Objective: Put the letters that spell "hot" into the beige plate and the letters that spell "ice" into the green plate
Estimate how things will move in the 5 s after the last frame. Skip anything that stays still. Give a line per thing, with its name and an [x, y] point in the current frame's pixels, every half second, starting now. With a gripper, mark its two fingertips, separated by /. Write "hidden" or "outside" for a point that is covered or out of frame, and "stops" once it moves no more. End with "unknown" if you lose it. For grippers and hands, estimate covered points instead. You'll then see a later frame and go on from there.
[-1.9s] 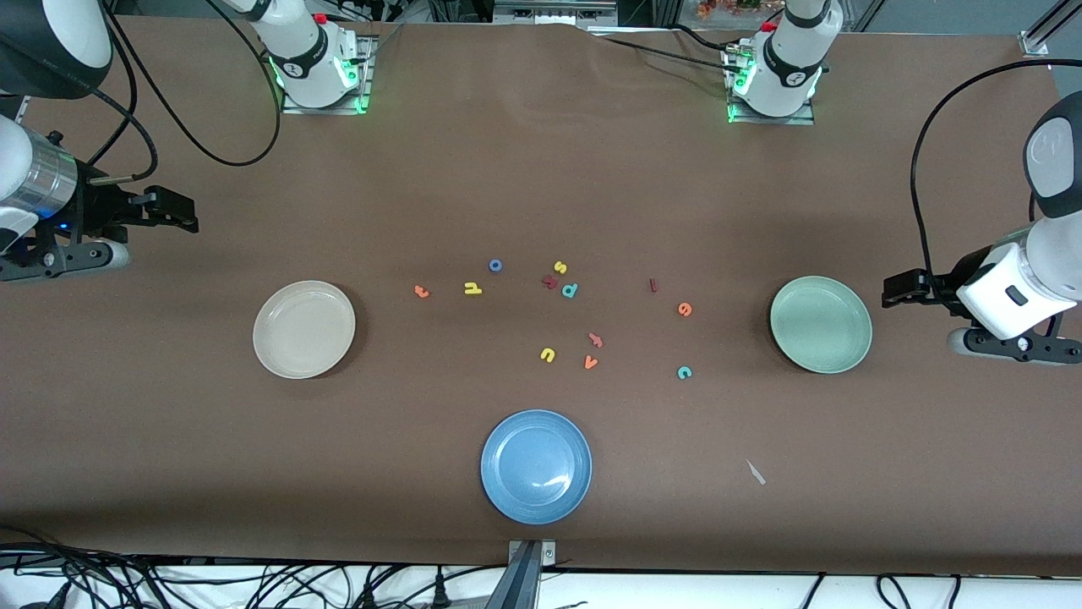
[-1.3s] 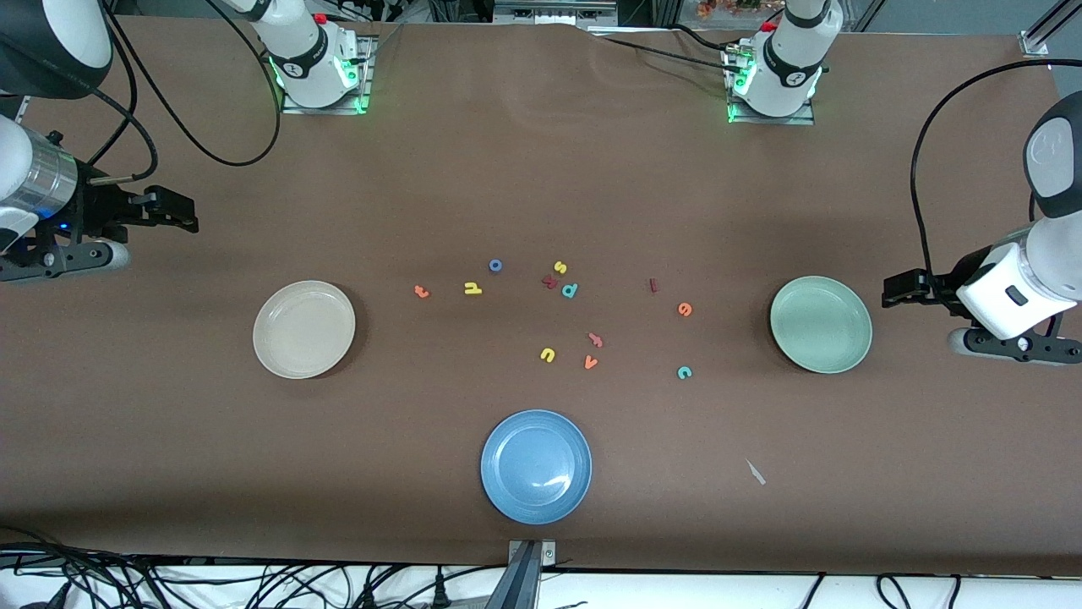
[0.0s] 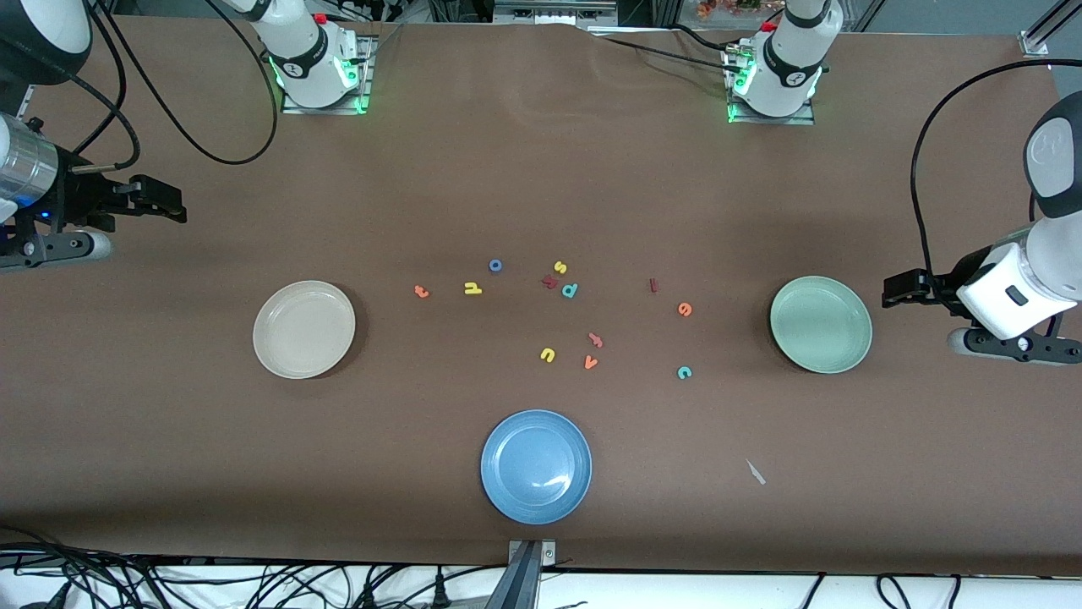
robot's left gripper: [886, 301]/[948, 308] [886, 300]/[949, 308] [886, 299]/[948, 306] [886, 298]/[948, 306] [886, 298]/[948, 306] [877, 295]/[939, 301] [817, 288]/[876, 286] [771, 276]/[823, 271] [752, 280]/[803, 275] [712, 286]/[760, 277] [683, 283]/[726, 273]
robot's right gripper: [118, 225]/[182, 217] [115, 224]/[180, 215] [120, 223]/[184, 214] [116, 222]/[180, 214] [117, 221]/[181, 213] [118, 221]/[181, 212] [115, 221]/[178, 213] [112, 222]/[176, 214] [114, 226]/[177, 219] [146, 262]/[205, 253] [225, 293]/[281, 286]

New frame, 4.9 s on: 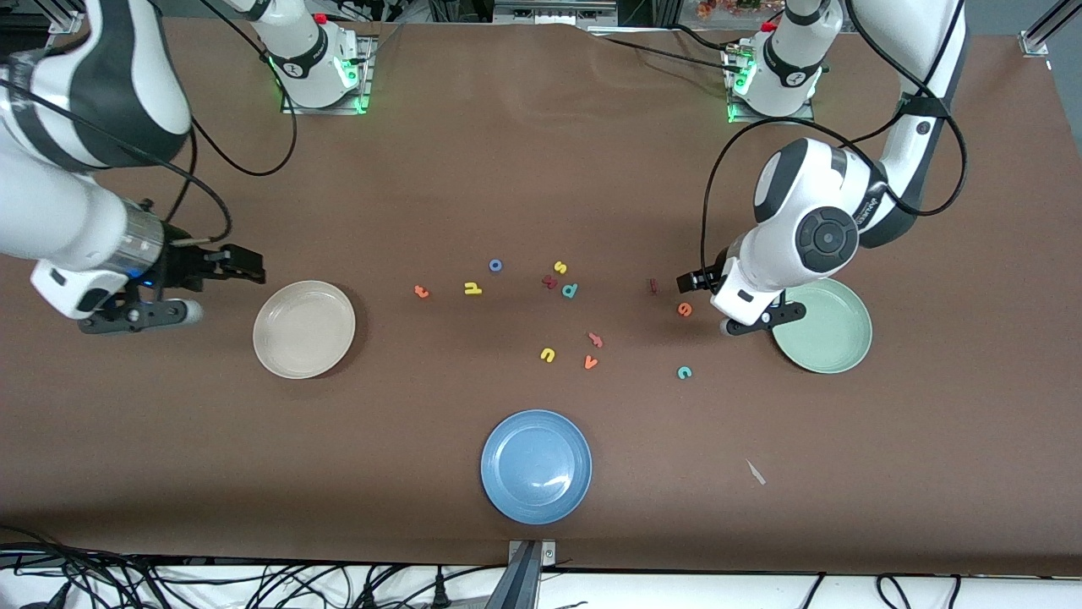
dark red letter i: [653, 286] [653, 286] [653, 286] hidden hidden hidden hidden hidden hidden [813, 301] hidden
robot's left gripper: [685, 284]/[729, 274] [659, 283]/[700, 273] [642, 282]/[675, 272] [637, 287]/[664, 280] [637, 284]/[655, 279] [645, 281]/[649, 280] [692, 278]/[696, 277] [798, 275]/[801, 275] [805, 280]/[808, 280] [804, 281]/[817, 280] [779, 301]/[820, 293]
robot's right gripper: [206, 286]/[263, 279] [309, 320]/[359, 319] [366, 319]/[412, 321] [386, 305]/[429, 306] [388, 295]/[430, 291] [395, 293]/[437, 287] [397, 292]/[439, 286] [400, 289]/[441, 283] [403, 289]/[439, 284] stops

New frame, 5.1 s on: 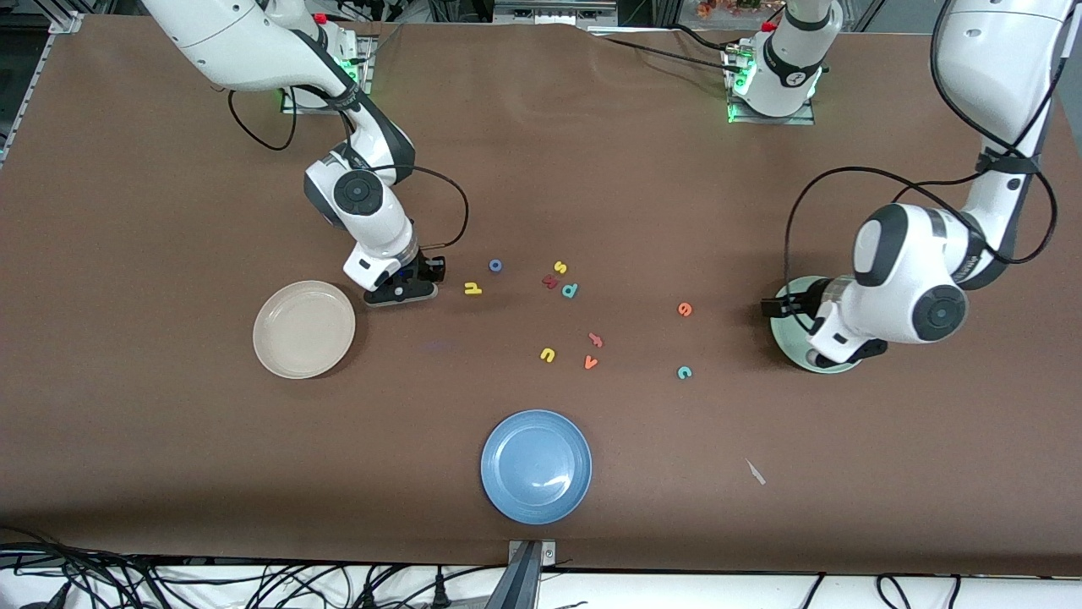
orange letter e: [685, 310] [685, 310] [685, 310] hidden hidden hidden hidden hidden hidden hidden [784, 308]
robot's left gripper: [763, 303]/[805, 293] [702, 311]/[739, 297] [672, 312]/[704, 299] [670, 309]/[699, 296] [668, 308]/[694, 296] [670, 308]/[688, 300] [672, 310]/[689, 302] [676, 311]/[686, 306] [709, 318]/[720, 314] [786, 302]/[798, 299] [799, 298]/[817, 294]
robot's right gripper: [410, 290]/[432, 287] [414, 292]/[425, 290] [408, 297]/[417, 296] [353, 311]/[363, 309] [292, 322]/[301, 318] [282, 322]/[305, 314] [308, 317]/[335, 312] [390, 304]/[418, 304] [448, 280]/[476, 283] [461, 284]/[491, 286] [458, 288]/[488, 289]

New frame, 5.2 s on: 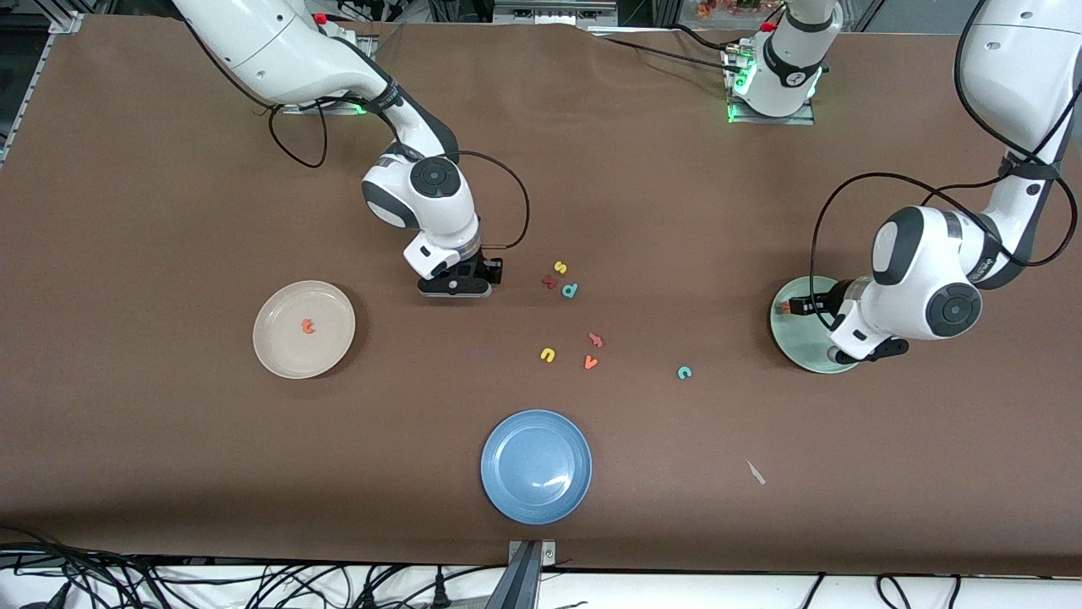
teal letter c: [685, 372] [685, 372] [685, 372] hidden hidden hidden hidden hidden hidden hidden [800, 331]
robot's left gripper: [794, 302]/[827, 296] [765, 326]/[808, 310] [705, 369]/[739, 342] [679, 375]/[712, 352] [668, 381]/[698, 359] [672, 379]/[692, 364] [677, 377]/[687, 369] [689, 376]/[698, 369] [761, 342]/[773, 336] [814, 322]/[826, 318] [804, 328]/[828, 320]
robot's right gripper: [458, 288]/[488, 289] [459, 289]/[488, 289] [463, 290]/[486, 290] [465, 293]/[482, 293] [397, 321]/[415, 321] [313, 320]/[332, 320] [308, 310]/[340, 309] [355, 292]/[391, 294] [428, 263]/[463, 271] [459, 258]/[493, 267] [476, 259]/[508, 269]

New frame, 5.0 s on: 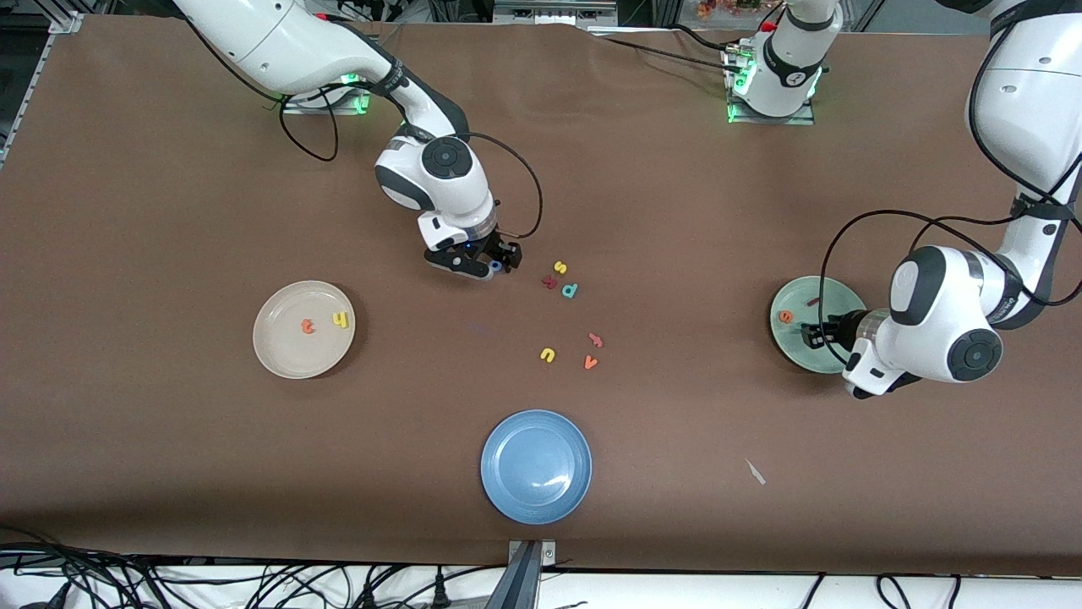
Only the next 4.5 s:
blue letter o: [495, 266] hidden hidden hidden hidden hidden hidden hidden [320, 316] [320, 316]
robot's left gripper: [804, 328]/[827, 320] [836, 327]/[884, 315] [895, 269]/[960, 258] [903, 265]/[968, 256] [897, 267]/[957, 261] [899, 274]/[960, 269] stops
robot's right gripper: [475, 259]/[508, 269] [477, 264]/[504, 273] [484, 265]/[506, 272] [491, 268]/[503, 271] [457, 297]/[470, 301] [365, 312]/[379, 313] [294, 316]/[308, 314] [288, 308]/[317, 305] [255, 302]/[303, 299] [183, 265]/[241, 267]

